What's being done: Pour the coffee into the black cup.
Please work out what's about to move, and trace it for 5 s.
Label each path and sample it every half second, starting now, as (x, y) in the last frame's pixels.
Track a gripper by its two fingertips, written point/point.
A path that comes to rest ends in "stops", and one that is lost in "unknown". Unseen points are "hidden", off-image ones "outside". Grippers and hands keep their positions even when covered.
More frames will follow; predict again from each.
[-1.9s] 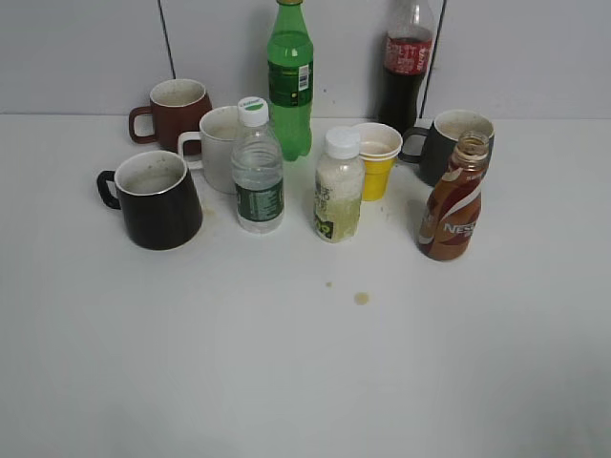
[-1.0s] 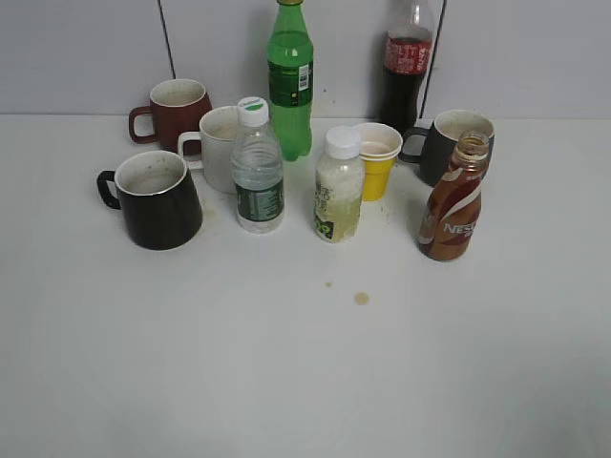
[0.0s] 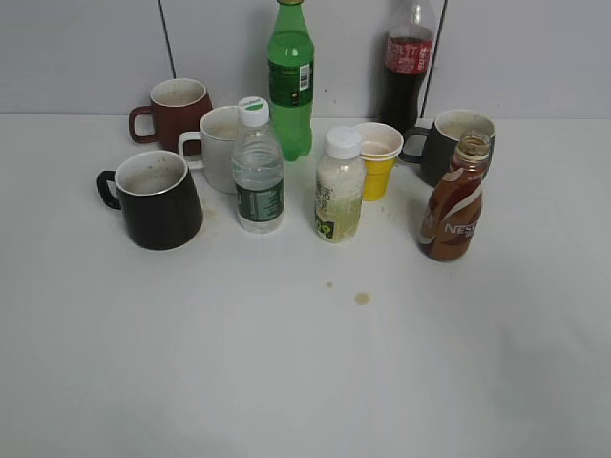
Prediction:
black mug: (154, 199) (154, 199) (154, 199) (154, 199) (154, 199) (154, 197) (159, 195) (175, 189) (174, 199) (182, 211) (235, 222)
brown Nescafe coffee bottle: (453, 199) (453, 199) (453, 199) (453, 199) (453, 199) (453, 199) (453, 199) (454, 199) (455, 199) (453, 195) (433, 159)
robot's left gripper: outside outside (30, 186)/(56, 187) (51, 190)/(81, 195) (80, 177)/(106, 185) (93, 177)/(118, 186) (120, 165)/(140, 174) (148, 158)/(152, 160) (133, 166)/(136, 167) (150, 167)/(153, 169) (214, 179)/(217, 181)
robot's right gripper: outside outside (518, 131)/(582, 113) (504, 201)/(560, 181) (494, 216)/(548, 198) (494, 216)/(547, 198) (494, 215)/(548, 197) (472, 229)/(529, 209) (429, 249)/(477, 232) (416, 216)/(456, 204) (418, 206)/(456, 191)

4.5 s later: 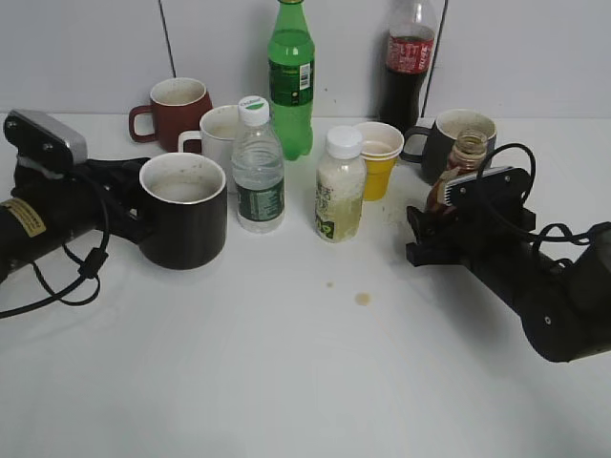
black mug: (180, 211) (232, 222) (285, 233) (309, 232) (312, 227) (320, 242) (320, 242) (317, 248) (316, 249) (316, 248) (291, 231)
brown Nescafe coffee bottle: (453, 197) (434, 160) (414, 124) (398, 112) (388, 117) (384, 123) (381, 129) (379, 134) (378, 134) (380, 130) (397, 122)
robot's left gripper: (148, 167)/(152, 168) (211, 178)/(214, 180) (261, 192)/(264, 194) (284, 165)/(287, 167) (286, 166)/(289, 168) (297, 176)/(300, 179) (298, 177)/(301, 180) (294, 185)/(297, 188) (294, 181)/(297, 184) (294, 182)/(297, 185) (290, 176)/(293, 179)
robot's right gripper: (416, 215)/(457, 203) (419, 209)/(456, 194) (388, 137)/(424, 101) (377, 123)/(401, 76) (375, 121)/(391, 73) (378, 120)/(390, 72) (380, 119)/(388, 73) (381, 119)/(385, 74) (381, 119)/(385, 74) (381, 117)/(385, 73) (375, 119)/(391, 71)

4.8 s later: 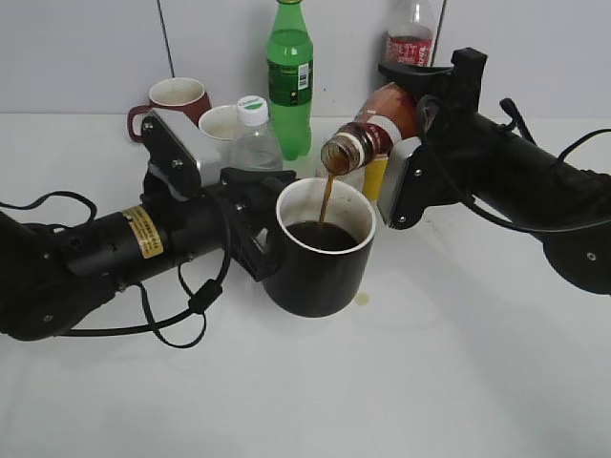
black mug: (315, 246) (255, 207) (196, 169) (162, 177) (141, 196) (147, 198) (152, 201) stops
brown Nescafe coffee bottle: (382, 125) (419, 118) (455, 111) (467, 137) (470, 169) (469, 170) (468, 172) (463, 183) (455, 204) stops
robot's left gripper: (292, 180)/(295, 183) (280, 156)/(284, 159) (174, 116)/(178, 117) (71, 131)/(75, 131) (94, 175)/(98, 175) (113, 177)/(117, 178) (106, 185)/(119, 185) (90, 194)/(110, 195) (76, 206)/(101, 207) (49, 192)/(79, 193) (26, 196)/(59, 197)
robot's right gripper: (378, 118)/(388, 72) (382, 112)/(409, 67) (409, 120)/(451, 98) (437, 211)/(478, 205) (426, 192)/(467, 184) (426, 193)/(467, 185) (426, 193)/(467, 185) (424, 216)/(464, 208) (414, 230)/(460, 219) (434, 239)/(486, 229) (462, 264)/(516, 254)

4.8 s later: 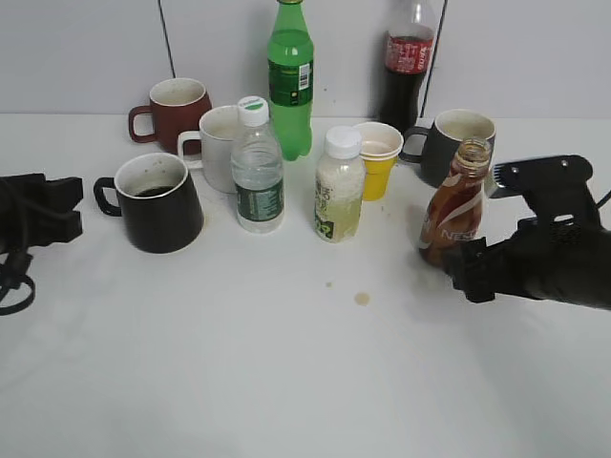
robot's left gripper: (43, 184)/(75, 185) outside/(1, 212) outside outside outside outside outside outside stops
robot's right gripper: (453, 265)/(505, 255) (511, 265)/(572, 249) outside outside outside outside outside outside stops

